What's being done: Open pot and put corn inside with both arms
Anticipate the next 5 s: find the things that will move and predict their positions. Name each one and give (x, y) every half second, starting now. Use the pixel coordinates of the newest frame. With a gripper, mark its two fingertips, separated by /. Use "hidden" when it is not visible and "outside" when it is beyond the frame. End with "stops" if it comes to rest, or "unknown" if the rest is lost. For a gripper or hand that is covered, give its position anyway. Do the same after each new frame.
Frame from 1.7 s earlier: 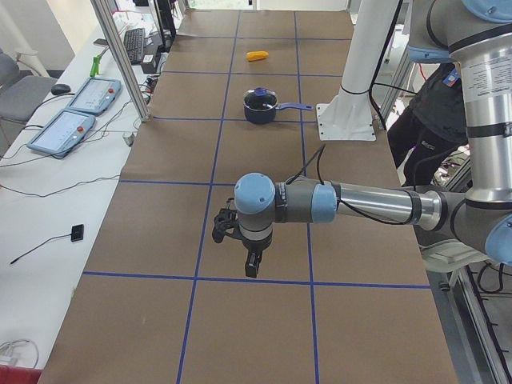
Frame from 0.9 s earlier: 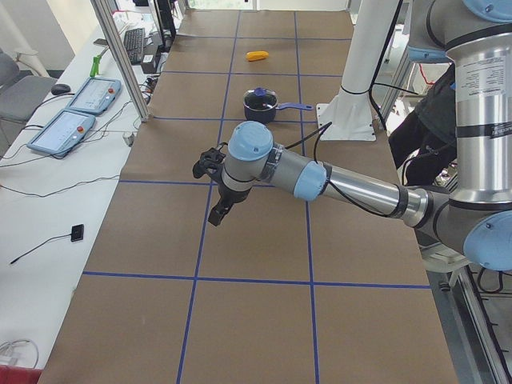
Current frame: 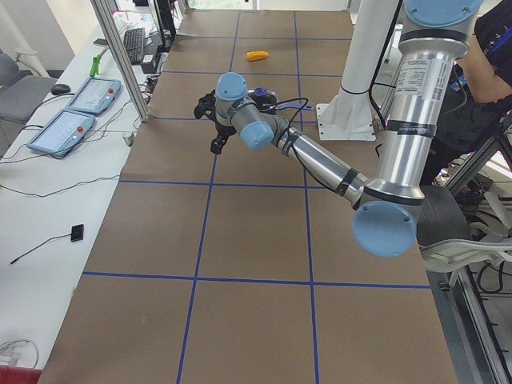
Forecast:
glass lid with blue knob: (260, 98) (260, 98) (260, 98) (260, 98) (260, 98) (260, 98) (260, 105) (260, 115) (259, 138) (258, 176) (256, 213)
robot's left gripper: (218, 153)/(231, 135) (237, 115)/(247, 101) (249, 97)/(257, 84) (255, 95)/(261, 83) (258, 98)/(263, 87) (257, 100)/(262, 89) (256, 96)/(260, 88) (259, 100)/(265, 92) (252, 136)/(261, 128) (250, 183)/(261, 175) (249, 216)/(261, 208)

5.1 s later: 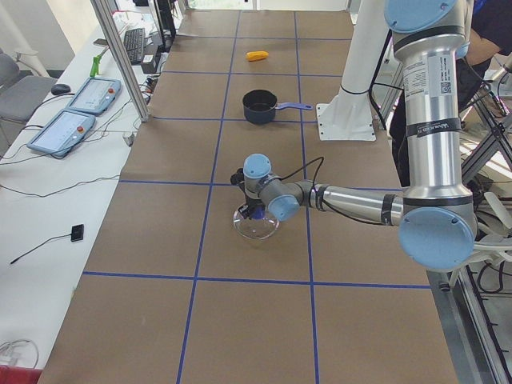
yellow corn cob: (257, 56) (257, 56) (257, 56) (257, 56) (257, 56) (257, 56) (251, 59) (248, 70) (252, 85) (256, 101) (258, 108)
robot's left gripper: (250, 218)/(262, 210) (245, 221)/(263, 209) (215, 227)/(232, 209) (205, 252)/(222, 228) (205, 255)/(221, 230) (205, 255)/(221, 230) (206, 256)/(222, 231) (209, 259)/(225, 234) (212, 258)/(221, 230) stops
robot's right gripper: (247, 4)/outside (246, 4)/outside (244, 8)/(241, 2) (246, 29)/(245, 23) (254, 51)/(253, 44) (256, 61)/(254, 54) (252, 63)/(251, 60) (239, 70)/(238, 68) (244, 87)/(245, 84) (254, 99)/(255, 93) (238, 83)/(241, 76)

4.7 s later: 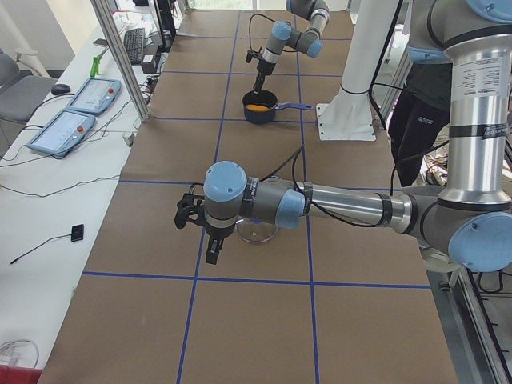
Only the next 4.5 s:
robot's left gripper: (213, 258)/(221, 230) (214, 260)/(222, 232) (221, 268)/(228, 240) (237, 280)/(244, 252) (240, 280)/(247, 252) stops
robot's right gripper: (252, 98)/(253, 91) (226, 65)/(228, 58) (214, 26)/(214, 19) (228, 11)/(227, 4) (247, 8)/(245, 2) (251, 8)/(250, 1) stops

